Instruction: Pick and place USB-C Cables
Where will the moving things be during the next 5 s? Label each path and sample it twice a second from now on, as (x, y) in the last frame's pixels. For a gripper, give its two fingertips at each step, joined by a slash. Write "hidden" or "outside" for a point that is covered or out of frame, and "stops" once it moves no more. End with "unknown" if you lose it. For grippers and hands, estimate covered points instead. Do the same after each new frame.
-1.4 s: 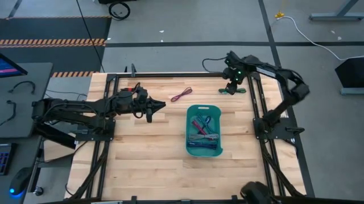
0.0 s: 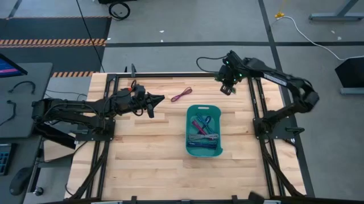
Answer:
green coiled cable: (226, 87) (218, 98) (209, 109) (202, 118) stops
robot's left gripper: (165, 97)/(165, 97) (165, 97)/(165, 97) (166, 103)/(166, 103) (167, 104)/(167, 104) (167, 104)/(167, 104) (167, 104)/(167, 104) (166, 98)/(166, 98) (170, 90)/(171, 91) (176, 90)/(180, 95) (175, 94)/(179, 99) (174, 99)/(176, 102)
robot's right gripper: (222, 84)/(223, 84) (204, 110)/(204, 109) (201, 123)/(201, 122) (202, 122)/(202, 121) (201, 120)/(201, 118) (201, 118)/(201, 113) (209, 81)/(211, 76) (215, 80)/(218, 76) (214, 83)/(216, 80) stops

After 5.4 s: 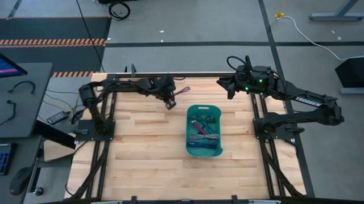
pink coiled cable: (179, 93) (190, 100) (203, 120) (205, 124) (203, 124) (202, 128) stops
robot's left gripper: (172, 98)/(172, 99) (182, 104)/(182, 104) (191, 126)/(191, 126) (192, 129)/(192, 129) (195, 126)/(195, 126) (194, 123)/(196, 127) (187, 109)/(188, 113) (138, 89)/(142, 93) (125, 84)/(131, 90) (130, 86)/(133, 91) (134, 94)/(134, 95)
robot's right gripper: (217, 81)/(219, 79) (218, 79)/(220, 77) (224, 79)/(226, 76) (233, 87)/(234, 84) (243, 87)/(244, 84) (246, 86)/(247, 83) (240, 90)/(241, 88) (230, 88)/(231, 86) (220, 83)/(221, 82) stops

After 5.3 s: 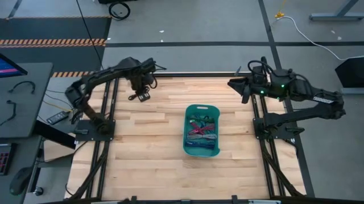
black cable with red strap: (138, 94) (184, 112) (191, 121) (198, 130) stops
robot's left gripper: (140, 93)/(141, 95) (187, 112)/(187, 114) (205, 130)/(205, 132) (203, 131)/(204, 134) (199, 130)/(200, 134) (206, 120)/(210, 127) (194, 99)/(196, 104) (177, 96)/(179, 99) (156, 87)/(157, 88) (145, 78)/(146, 79) (125, 76)/(126, 76)
robot's right gripper: (227, 83)/(229, 81) (232, 86)/(234, 82) (244, 87)/(245, 84) (249, 86)/(250, 83) (249, 84)/(250, 82) (248, 88)/(250, 85) (233, 112)/(232, 108) (228, 109)/(228, 109) (231, 115)/(231, 115) (228, 115)/(228, 115) (226, 116)/(226, 115)

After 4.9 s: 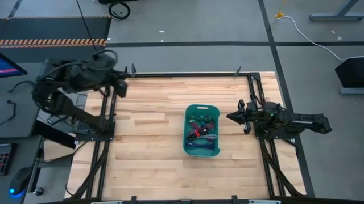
robot's left gripper: (131, 74)/(131, 74) (120, 88)/(120, 88) (122, 104)/(122, 104) (138, 115)/(138, 115) (142, 123)/(142, 123) stops

